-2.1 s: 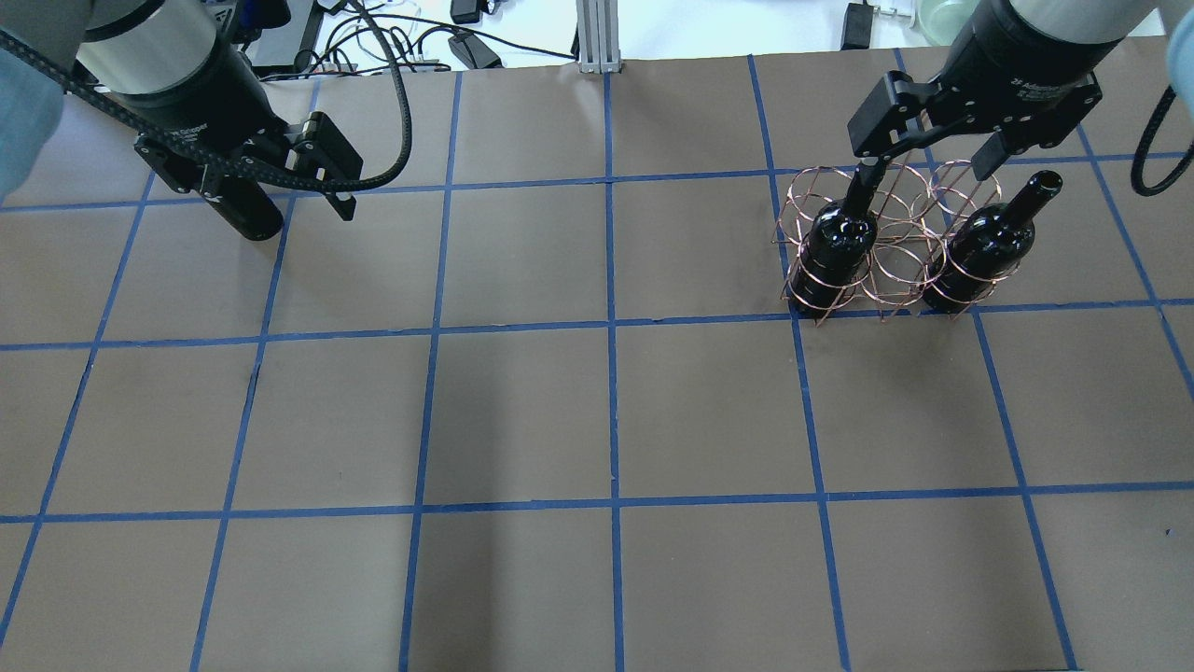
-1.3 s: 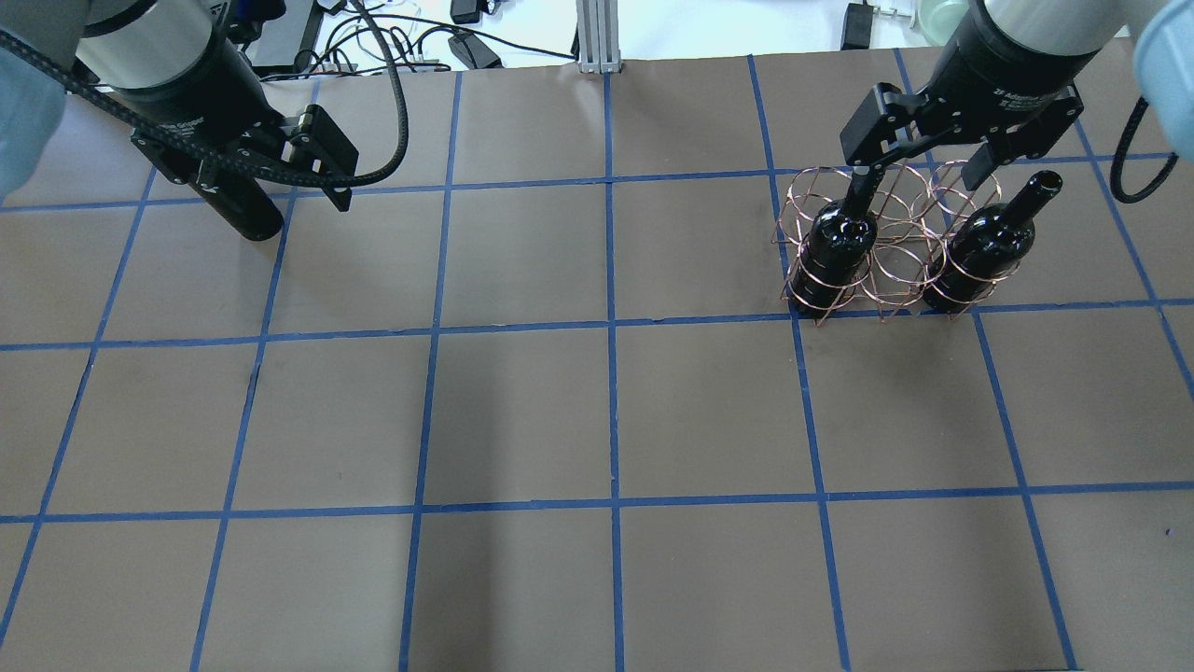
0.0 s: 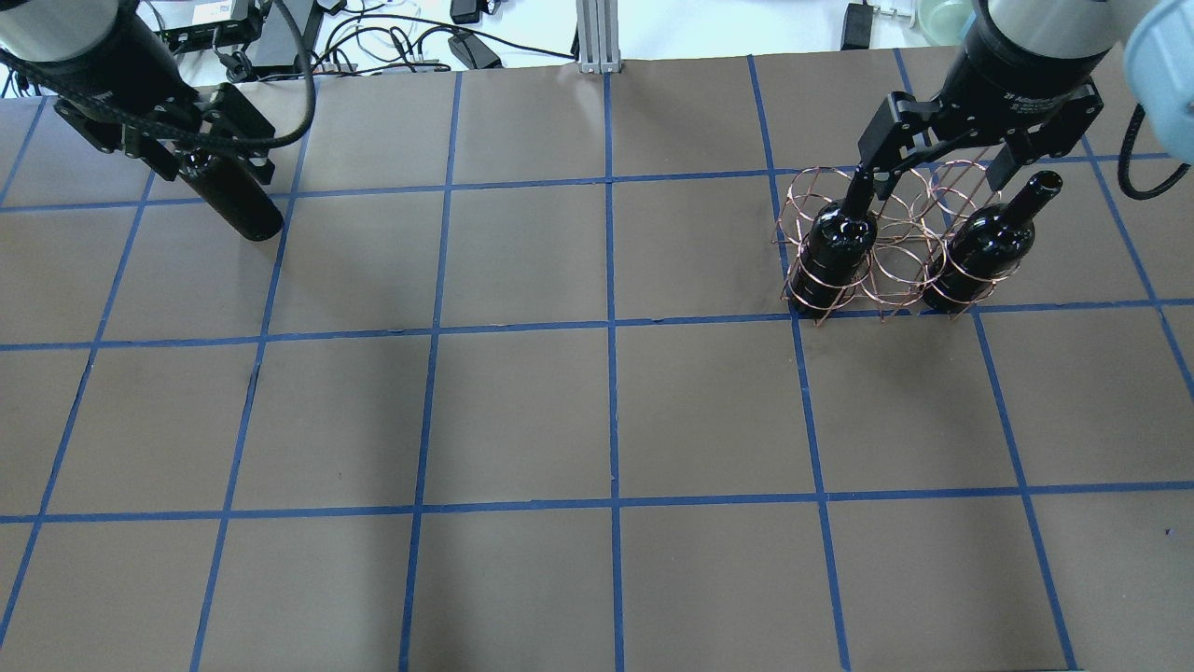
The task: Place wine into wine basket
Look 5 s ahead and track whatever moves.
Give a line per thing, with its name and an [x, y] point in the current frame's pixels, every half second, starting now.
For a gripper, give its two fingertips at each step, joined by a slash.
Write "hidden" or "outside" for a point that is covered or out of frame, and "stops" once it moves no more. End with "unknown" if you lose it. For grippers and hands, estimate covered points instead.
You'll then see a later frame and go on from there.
dark wine bottle: [224, 181] [224, 181] [224, 181] [224, 181] [224, 181] [224, 181] [224, 181] [224, 181] [245, 171] [369, 190] [476, 247]
robot's left gripper: [165, 164]/[252, 168] [104, 122]/[182, 131] [104, 105]/[174, 117] [123, 109]/[189, 119] [139, 112]/[202, 121] [151, 117]/[202, 125] [158, 122]/[198, 128] [166, 123]/[188, 126] [197, 103]/[222, 104] [314, 129]/[341, 128] [446, 196]/[474, 196]

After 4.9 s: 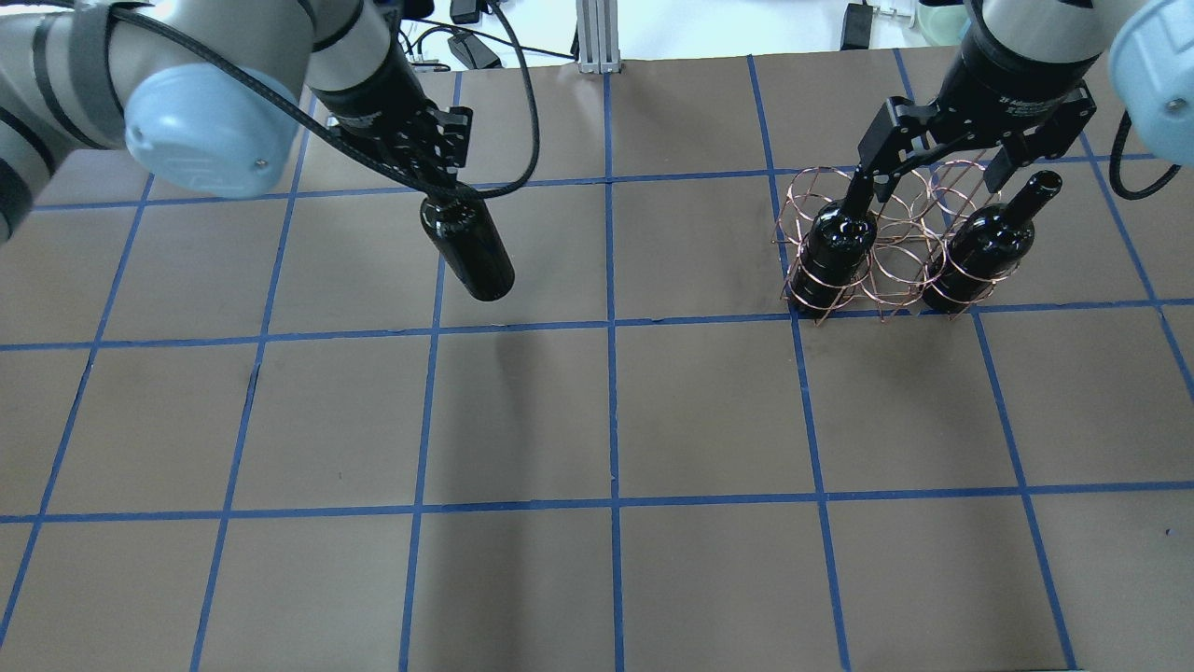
dark wine bottle: [465, 237] [526, 287] [558, 327] [567, 337] stops
robot's left gripper: [422, 179]/[450, 179] [514, 257]/[543, 259] [534, 281]/[562, 283] [536, 288]/[564, 290] [524, 279]/[579, 282] [499, 241]/[584, 240] [388, 166]/[478, 157] [234, 148]/[327, 143] [167, 173]/[263, 166] [120, 187]/[222, 184] [91, 194]/[192, 191]
robot's right gripper: [882, 192]/[984, 185] [882, 193]/[984, 185] [882, 194]/[985, 186] [882, 194]/[985, 186] [882, 194]/[985, 187] [878, 194]/[981, 188] [782, 187]/[881, 189] [592, 219]/[682, 226] [524, 269]/[607, 280] [530, 288]/[603, 296] [554, 295]/[586, 297]

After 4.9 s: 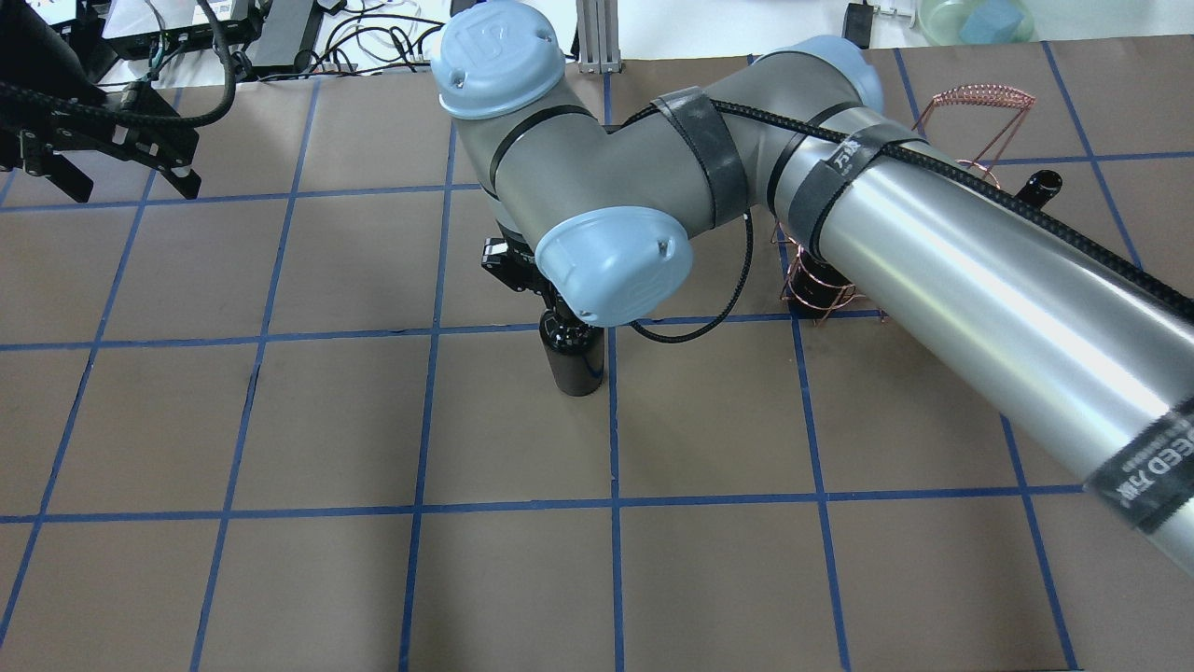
dark wine bottle: [571, 338] [568, 333] [622, 312] [777, 288] [926, 278] [998, 257] [981, 224] [964, 191] [952, 183] stops
robot's left gripper: [92, 193]/[193, 190] [90, 198]/[190, 194] [98, 205]/[197, 201] [115, 209]/[212, 203] [116, 211]/[213, 204] [118, 217]/[215, 210] [122, 222]/[218, 216] [127, 231]/[222, 224] [127, 232]/[224, 225] [181, 234]/[283, 222] [227, 241]/[330, 230]
robot's right gripper: [553, 298]/[588, 300] [549, 287]/[578, 288] [587, 252]/[618, 254] [774, 221]/[813, 223] [955, 198]/[999, 198] [1038, 177]/[1081, 176] [1019, 138]/[1057, 138] [1002, 113]/[1038, 113] [986, 106]/[1021, 106] [979, 112]/[1014, 112] [977, 115]/[1011, 115]

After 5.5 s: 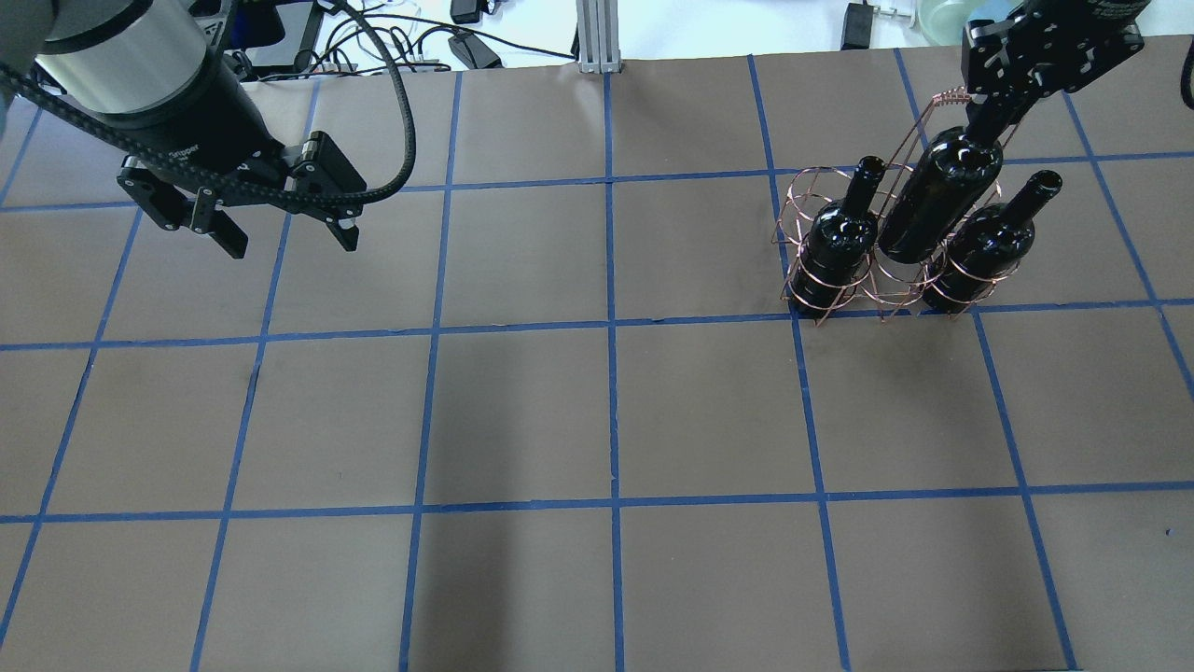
dark wine bottle: [942, 189] [941, 201] [936, 212] [930, 222] [923, 233] [920, 239] stops
robot's left gripper: [248, 250]/[350, 243] [234, 251]/[336, 246] stops
robot's right gripper: [975, 116]/[1009, 116] [974, 125]/[1007, 125] [966, 134]/[998, 134] [952, 159]/[983, 160] [948, 169]/[979, 170] [944, 177]/[974, 179] [940, 180]/[971, 182] [934, 174]/[988, 177] [954, 139]/[1055, 142] [863, 167]/[979, 167] [802, 185]/[914, 184]

